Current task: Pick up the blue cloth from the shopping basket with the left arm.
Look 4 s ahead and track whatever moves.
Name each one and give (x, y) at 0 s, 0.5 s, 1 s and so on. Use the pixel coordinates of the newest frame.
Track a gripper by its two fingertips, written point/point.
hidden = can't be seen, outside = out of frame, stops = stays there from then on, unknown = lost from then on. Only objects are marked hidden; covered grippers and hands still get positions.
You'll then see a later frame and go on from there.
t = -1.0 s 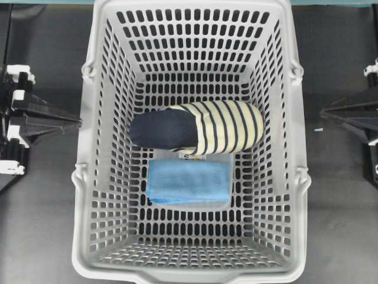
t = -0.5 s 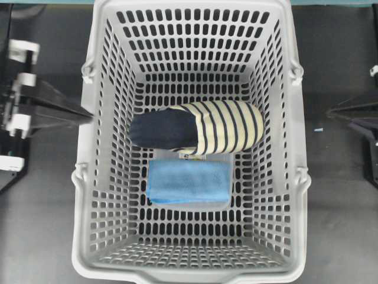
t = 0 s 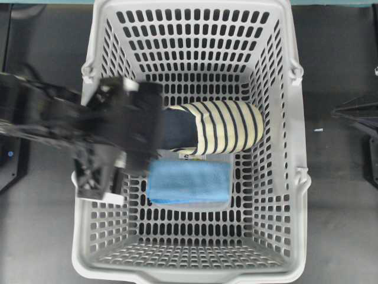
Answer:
blue cloth: (188, 182) (188, 182) (188, 182) (188, 182) (186, 180) (188, 172) (189, 166) (189, 153) (189, 149)
robot's left gripper: (170, 154)/(169, 159) (196, 166)/(194, 179) (211, 164)/(203, 208) (211, 172)/(205, 208) (211, 181)/(209, 190) (204, 159)/(202, 171) (205, 160)/(203, 172) (206, 149)/(203, 161) (203, 143)/(201, 156)

